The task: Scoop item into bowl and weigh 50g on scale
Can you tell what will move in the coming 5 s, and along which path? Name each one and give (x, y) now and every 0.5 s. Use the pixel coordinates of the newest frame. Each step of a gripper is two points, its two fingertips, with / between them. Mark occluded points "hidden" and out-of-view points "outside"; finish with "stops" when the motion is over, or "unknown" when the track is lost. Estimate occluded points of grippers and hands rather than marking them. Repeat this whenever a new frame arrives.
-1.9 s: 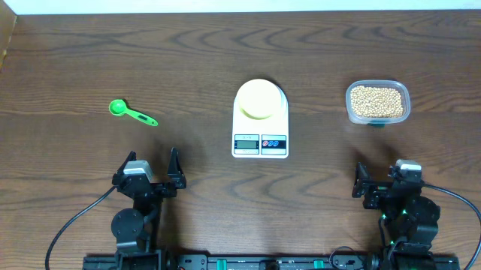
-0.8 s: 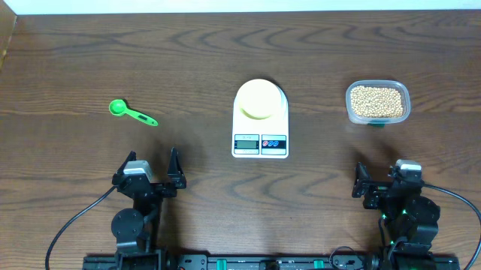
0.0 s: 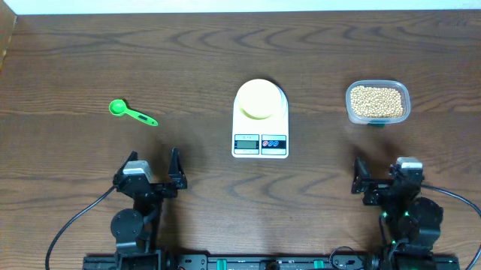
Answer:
green plastic measuring scoop: (131, 113) (131, 113) (131, 113) (131, 113) (131, 113) (131, 112) (130, 112) (129, 111) (132, 102) (174, 62) (259, 61)
robot's left gripper: (136, 151)/(175, 149) (90, 97)/(143, 92) (86, 92)/(134, 82) (75, 101)/(115, 90) (83, 109)/(119, 100) (79, 114)/(113, 103) (81, 115)/(113, 104) (88, 114)/(118, 104) (106, 109)/(106, 109) (161, 58)/(162, 57) (246, 56)/(247, 56)
robot's right gripper: (357, 160)/(396, 161) (401, 107)/(463, 101) (359, 84)/(399, 76) (325, 91)/(356, 82) (330, 79)/(367, 69) (328, 78)/(364, 74) (328, 78)/(363, 76) (327, 77)/(361, 77) (326, 74)/(360, 75) (314, 58)/(343, 58) (267, 84)/(283, 73)

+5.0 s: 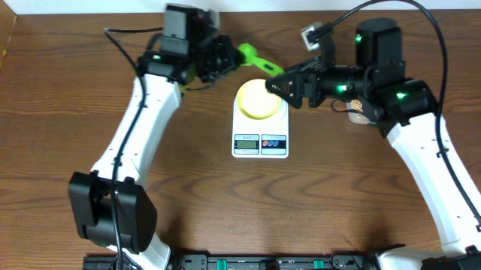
green plastic measuring scoop: (259, 61) (271, 61) (273, 60) (278, 62) (301, 67) (337, 76) (358, 81) hidden hidden hidden hidden
robot's left gripper: (246, 56)/(247, 56) (255, 55)/(256, 54) (259, 55)/(259, 54) (265, 57)/(266, 57) (253, 55)/(266, 52) (269, 131)/(283, 140) (274, 147)/(286, 156) (273, 146)/(285, 156) (268, 139)/(282, 150) stops
robot's right gripper: (267, 84)/(283, 73) (273, 75)/(287, 69) (280, 70)/(285, 68) (285, 66)/(285, 66) (305, 71)/(305, 71) (345, 85)/(345, 85) (362, 93)/(362, 93) (369, 93)/(369, 93) stops

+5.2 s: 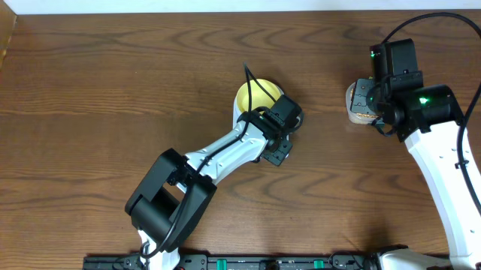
robot's left gripper: (268, 144)/(282, 154) (271, 140)/(285, 151) (270, 142)/(284, 153) (269, 144)/(283, 154) (273, 130)/(289, 141) (245, 114)/(276, 133) (213, 135)/(252, 155) (201, 146)/(241, 166) (202, 146)/(242, 165) (206, 144)/(247, 163) (206, 136)/(248, 156)
robot's right gripper: (370, 94)/(370, 94) (370, 94)/(370, 94) (371, 94)/(371, 94) (371, 94)/(371, 94) (371, 93)/(371, 93) (375, 95)/(375, 95) (379, 99)/(379, 99) (388, 99)/(388, 99) (397, 102)/(397, 102) (392, 104)/(392, 104) (391, 102)/(391, 102)

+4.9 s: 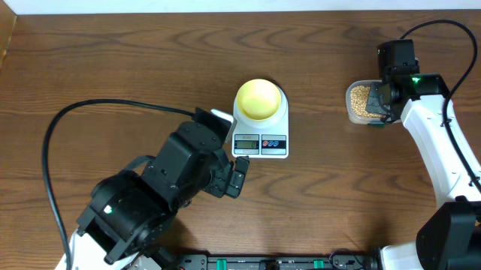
green plastic measuring scoop: hidden hidden hidden (392, 110) (387, 110) (385, 109) (384, 106) (385, 102) (388, 96) (361, 89) (302, 88)
robot's right gripper: (391, 104)/(391, 104) (390, 104)/(390, 104) (383, 106)/(383, 106) (389, 112)/(389, 112) (384, 113)/(384, 113) (386, 110)/(386, 110) (388, 110)/(388, 110) (392, 107)/(392, 107) (395, 101)/(395, 101) (368, 92)/(368, 92) (307, 88)/(307, 88)

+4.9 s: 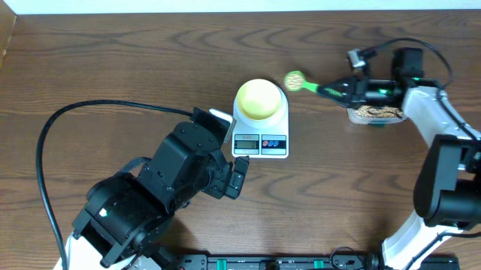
green plastic measuring scoop: (310, 86) (271, 93) (267, 99) (274, 100) (271, 95) (265, 92) hidden hidden hidden (389, 106) (386, 108)
robot's right gripper: (317, 89)/(317, 89) (277, 95)/(277, 95) (272, 98)/(272, 98) (277, 101)/(277, 101) (274, 97)/(274, 97) (270, 97)/(270, 97) (270, 98)/(270, 98) (300, 67)/(300, 67) (398, 75)/(398, 75) (386, 105)/(386, 105) (378, 110)/(378, 110)

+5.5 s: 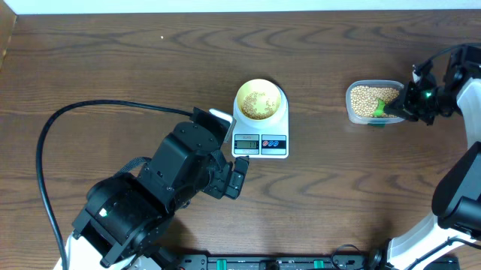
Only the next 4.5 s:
green plastic measuring scoop: (383, 109) (378, 110) (385, 103) (385, 97) (368, 90) (323, 84) (288, 85) (275, 91) (276, 101) (270, 97)
robot's right gripper: (386, 109)/(386, 109) (381, 113)/(381, 113) (391, 108)/(391, 108) (402, 105)/(402, 105) (375, 94)/(375, 94) (326, 88)/(326, 88) (292, 87)/(292, 87) (281, 92)/(281, 92) (281, 105)/(281, 105) (275, 97)/(275, 97)

